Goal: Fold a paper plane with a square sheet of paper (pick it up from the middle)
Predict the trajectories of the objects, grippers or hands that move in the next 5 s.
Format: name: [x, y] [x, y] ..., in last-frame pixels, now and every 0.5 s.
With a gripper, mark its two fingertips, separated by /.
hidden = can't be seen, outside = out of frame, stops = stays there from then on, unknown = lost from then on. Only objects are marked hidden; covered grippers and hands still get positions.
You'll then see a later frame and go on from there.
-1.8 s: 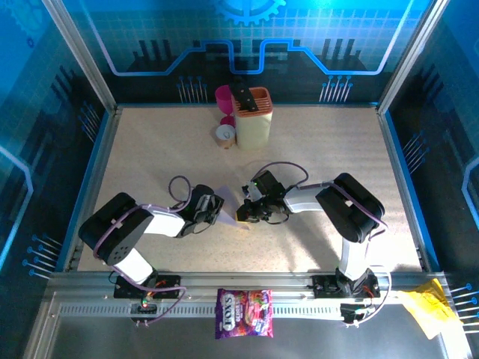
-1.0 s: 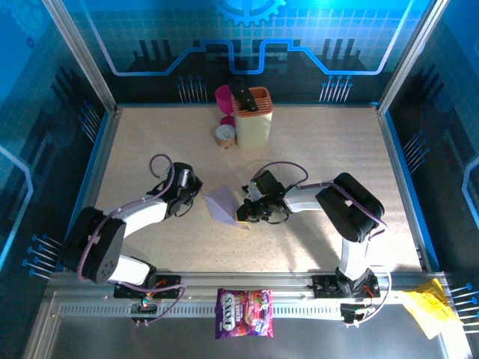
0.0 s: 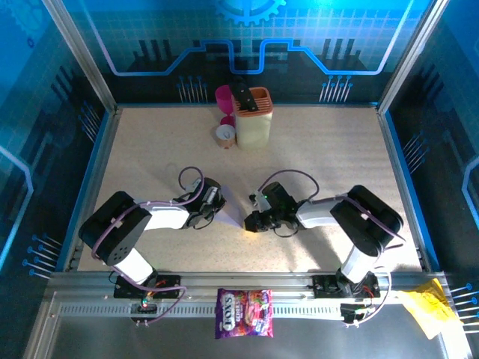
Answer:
folded purple paper: [225, 207] [225, 204] [225, 203] [225, 203] [225, 203] [230, 199] [268, 165] [271, 178] [270, 194] [270, 202] [270, 201]
robot's left gripper: [220, 201]/[220, 200] [220, 197]/[220, 197] [220, 197]/[220, 197] [220, 197]/[220, 197] [220, 197]/[220, 197] [219, 197]/[219, 197] [186, 189]/[194, 180] [183, 200]/[194, 188] [185, 203]/[197, 190] [244, 201]/[259, 194] [273, 210]/[288, 204]
robot's right gripper: [246, 228]/[246, 228] [258, 237]/[262, 237] [250, 226]/[254, 226] [250, 225]/[253, 226] [244, 217]/[248, 218] [245, 217]/[245, 217] [281, 186]/[281, 186] [305, 196]/[306, 196] [249, 226]/[260, 215] [297, 189]/[309, 192] [296, 193]/[304, 198]

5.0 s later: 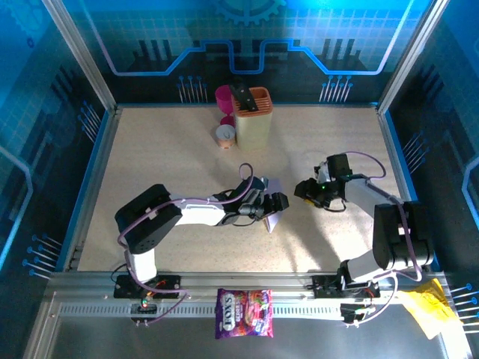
folded purple paper: [270, 201] [266, 200] [262, 200] [261, 199] [257, 206] [256, 210] [259, 206] stops
robot's left gripper: [273, 211]/[287, 204] [268, 211]/[282, 205] [261, 211]/[274, 206] [260, 211]/[272, 206] [251, 203]/[265, 200] [235, 221]/[249, 227] [244, 221]/[257, 230] [252, 220]/[260, 226] [255, 222]/[258, 223] [253, 219]/[262, 226] [258, 222]/[258, 222]
robot's right gripper: [295, 194]/[304, 200] [285, 203]/[292, 207] [275, 204]/[281, 208] [271, 205]/[275, 207] [271, 215]/[271, 215] stops

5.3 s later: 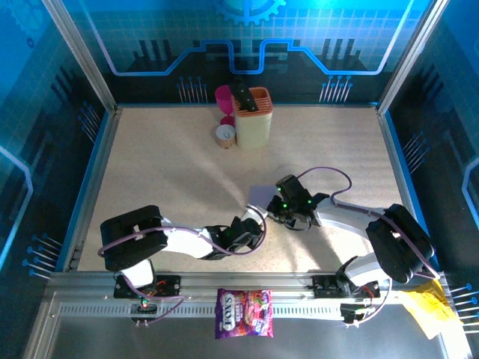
robot's left gripper: [257, 223]/[257, 223] [245, 222]/[258, 232] [246, 220]/[256, 229] [245, 219]/[256, 229] [247, 221]/[253, 226] [247, 221]/[255, 227] [251, 223]/[252, 224] [247, 220]/[256, 227] [246, 219]/[255, 225] [243, 215]/[254, 224] [246, 201]/[254, 206]
robot's right gripper: [268, 215]/[268, 215] [265, 216]/[265, 216] [265, 215]/[265, 215] [265, 215]/[265, 215] [264, 214]/[264, 214] [264, 213]/[264, 213] [264, 211]/[264, 211] [262, 208]/[262, 208] [261, 206]/[261, 206] [261, 204]/[261, 204] [259, 213]/[259, 213]

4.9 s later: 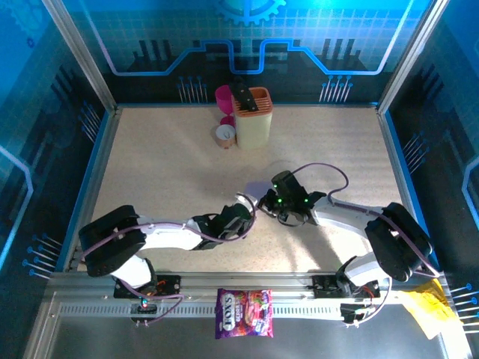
robot's left gripper: [243, 210]/[251, 215] [243, 201]/[253, 206] [248, 214]/[257, 221] [249, 217]/[257, 224] [251, 217]/[255, 219] [253, 217]/[254, 218] [248, 221]/[249, 221] [244, 224]/[245, 224] stops
robot's right gripper: [260, 207]/[260, 207] [259, 215]/[259, 215] [259, 213]/[259, 213] [259, 211]/[259, 211] [260, 211]/[260, 211] [260, 211]/[260, 212] [274, 193]/[281, 199] [258, 183]/[258, 184] [241, 194]/[241, 194] [244, 199]/[245, 199] [245, 199]/[245, 200]

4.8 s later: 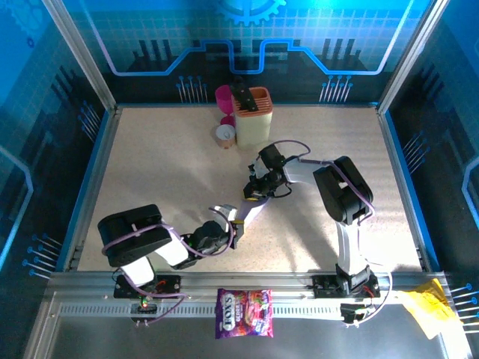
robot's right gripper: [245, 200]/[245, 200] [245, 200]/[245, 200] [245, 200]/[245, 200] [245, 200]/[245, 200] [245, 199]/[245, 199] [253, 178]/[254, 178] [245, 213]/[245, 213] [244, 214]/[244, 214] [245, 213]/[245, 213] [248, 214]/[248, 214] [247, 217]/[248, 217]

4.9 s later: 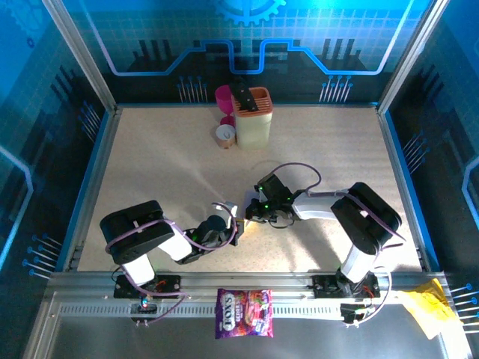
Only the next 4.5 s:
robot's left gripper: [243, 222]/[244, 222] [239, 214]/[245, 216] [248, 224]/[249, 224] [249, 227]/[249, 227] [246, 231]/[246, 231] [229, 245]/[230, 245] [236, 228]/[237, 228] [243, 229]/[243, 229] [246, 229]/[246, 229] [248, 228]/[249, 228]
robot's right gripper: [247, 217]/[247, 217] [248, 218]/[248, 218] [247, 218]/[247, 218] [247, 218]/[247, 218] [247, 218]/[247, 218] [247, 218]/[247, 218] [246, 218]/[247, 219] [246, 218]/[247, 218] [250, 216]/[250, 216] [260, 209]/[260, 209]

